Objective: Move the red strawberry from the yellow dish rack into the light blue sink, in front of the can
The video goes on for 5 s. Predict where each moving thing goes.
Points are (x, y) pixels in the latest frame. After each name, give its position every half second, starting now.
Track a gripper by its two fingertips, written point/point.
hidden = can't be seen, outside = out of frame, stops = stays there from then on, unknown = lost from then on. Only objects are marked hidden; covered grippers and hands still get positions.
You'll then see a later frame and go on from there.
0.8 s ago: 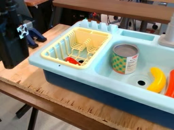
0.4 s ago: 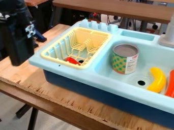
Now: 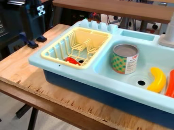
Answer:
red strawberry: (71, 63) (71, 63) (71, 63) (71, 63) (71, 63) (71, 63) (68, 58) (63, 52) (67, 42) (88, 32) (109, 46)
black robot gripper: (16, 35)/(32, 40) (30, 36)/(46, 41) (44, 36)/(59, 42) (53, 41)/(68, 48) (59, 49)/(73, 55) (65, 57)/(79, 63) (61, 57)/(76, 63) (55, 54)/(70, 60) (57, 46)/(74, 51) (77, 37)/(97, 42) (97, 50)/(118, 57)

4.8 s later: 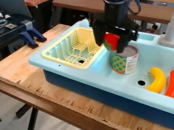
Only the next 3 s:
red strawberry: (111, 42) (106, 53) (107, 61) (115, 64) (111, 71) (114, 73) (116, 76)
black robot gripper: (99, 45)/(119, 53) (95, 57)/(115, 64) (95, 65)/(115, 72) (104, 67)/(123, 74) (99, 74)/(118, 81) (99, 73)/(120, 81) (100, 72)/(121, 80)

